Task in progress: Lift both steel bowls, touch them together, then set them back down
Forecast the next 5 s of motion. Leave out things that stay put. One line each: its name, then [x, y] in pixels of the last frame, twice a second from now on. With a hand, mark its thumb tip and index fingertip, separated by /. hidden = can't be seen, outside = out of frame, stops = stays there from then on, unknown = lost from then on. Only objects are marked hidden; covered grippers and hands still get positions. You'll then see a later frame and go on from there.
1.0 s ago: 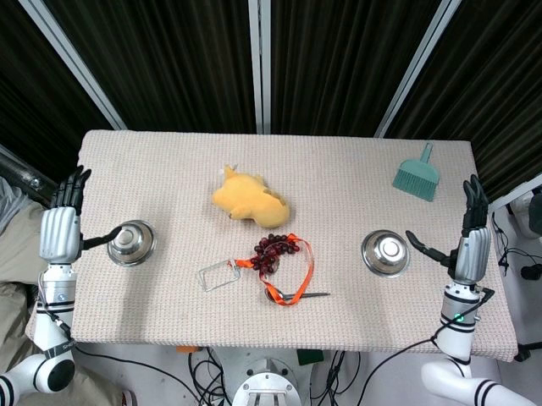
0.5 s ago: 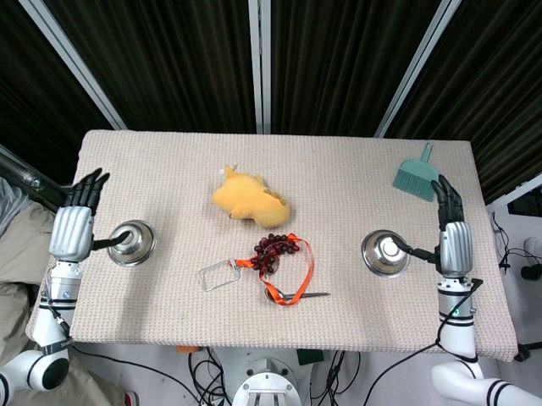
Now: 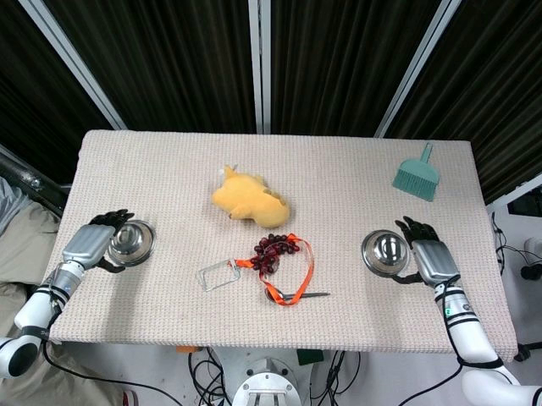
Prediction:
steel bowl: [131, 243] [131, 243] [131, 243] [132, 242] [106, 202] [93, 193] [117, 172] [184, 177] [224, 180] [236, 178] [213, 187]
steel bowl: [385, 253] [385, 253] [385, 253] [385, 253] [385, 253] [390, 248] [360, 208] [305, 188] [269, 181] [265, 177] [290, 184]
left robot hand: [124, 268]/[134, 214] [123, 266]/[134, 214] [129, 263]/[144, 214] [132, 261]/[140, 222] [113, 226]/[103, 181] [105, 217]/[89, 170] [133, 198]/[107, 143] [192, 205]/[182, 147] [229, 209]/[229, 151] [240, 208]/[242, 148] [216, 215]/[218, 158]
right robot hand: [393, 277]/[395, 222] [386, 274]/[384, 225] [386, 272]/[386, 225] [387, 268]/[386, 223] [382, 269]/[377, 225] [384, 265]/[383, 226] [353, 227]/[361, 184] [301, 208]/[300, 163] [268, 201]/[261, 155] [263, 195]/[257, 150] [286, 202]/[284, 156]

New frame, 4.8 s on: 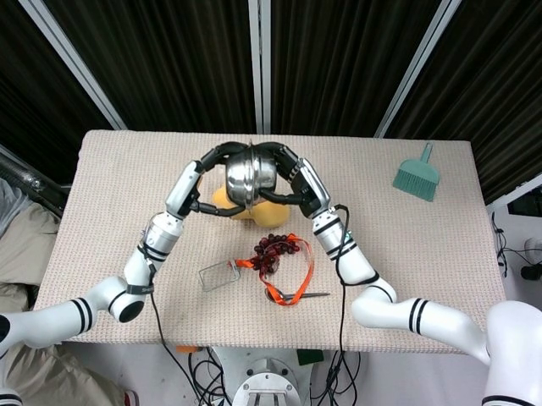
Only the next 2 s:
steel bowl: [240, 178] [173, 201] [132, 221] [124, 229] [123, 237]
steel bowl: [263, 175] [331, 196] [378, 232] [382, 250] [375, 251]
left robot hand: [244, 207]/[246, 147] [174, 227]/[177, 174] [129, 241]/[141, 198] [117, 244]/[140, 198] [119, 243]/[137, 189]
right robot hand: [260, 192]/[255, 147] [325, 217]/[329, 170] [371, 253]/[376, 207] [388, 271]/[388, 222] [393, 269]/[394, 214]

